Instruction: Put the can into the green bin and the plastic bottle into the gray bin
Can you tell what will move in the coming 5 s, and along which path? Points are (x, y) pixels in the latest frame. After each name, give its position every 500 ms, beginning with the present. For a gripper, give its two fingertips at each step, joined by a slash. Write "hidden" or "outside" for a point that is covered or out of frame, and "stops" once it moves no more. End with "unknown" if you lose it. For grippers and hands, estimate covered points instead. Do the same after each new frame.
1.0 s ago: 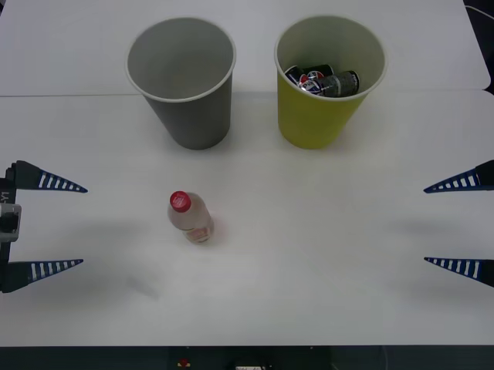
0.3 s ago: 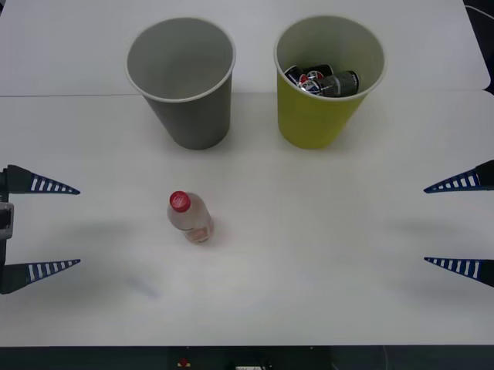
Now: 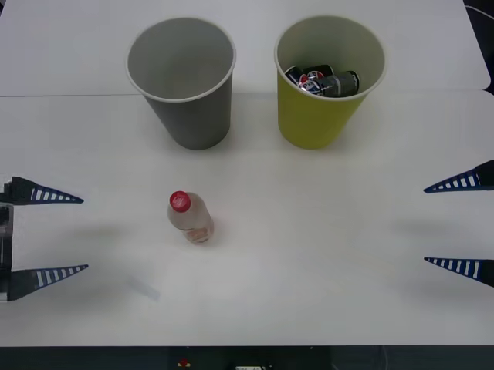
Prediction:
clear plastic bottle with red cap: (191, 217) (191, 217) (191, 217) (191, 217) (191, 217) (191, 216) (191, 213) (184, 206) (171, 187) (157, 155) (120, 107)
robot's left gripper: (86, 266)/(82, 207) (108, 258)/(95, 204) (135, 247)/(118, 199) (167, 238)/(150, 194) (194, 236)/(177, 192) (214, 228)/(200, 194) (210, 216)/(206, 207) (197, 212)/(194, 203) (186, 198)/(182, 189) (177, 171)/(170, 164) (135, 119)/(127, 111)

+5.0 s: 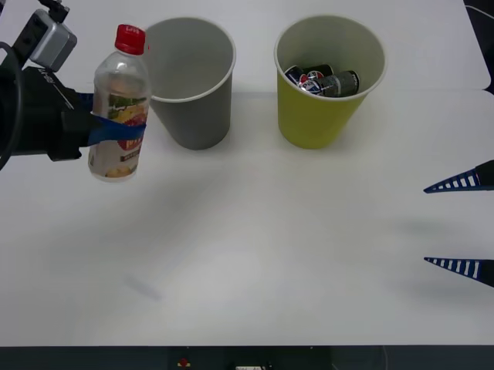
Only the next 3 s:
clear plastic bottle with red cap: (120, 107) (126, 38) (150, 11) (162, 21) (202, 76) (207, 78) (208, 79)
robot's left gripper: (135, 119)/(127, 111) (138, 33)/(129, 25) (160, 19)/(152, 14) (174, 26)/(157, 14) (198, 34)/(165, 6) (165, 71)/(145, 34) (120, 148)/(112, 96)

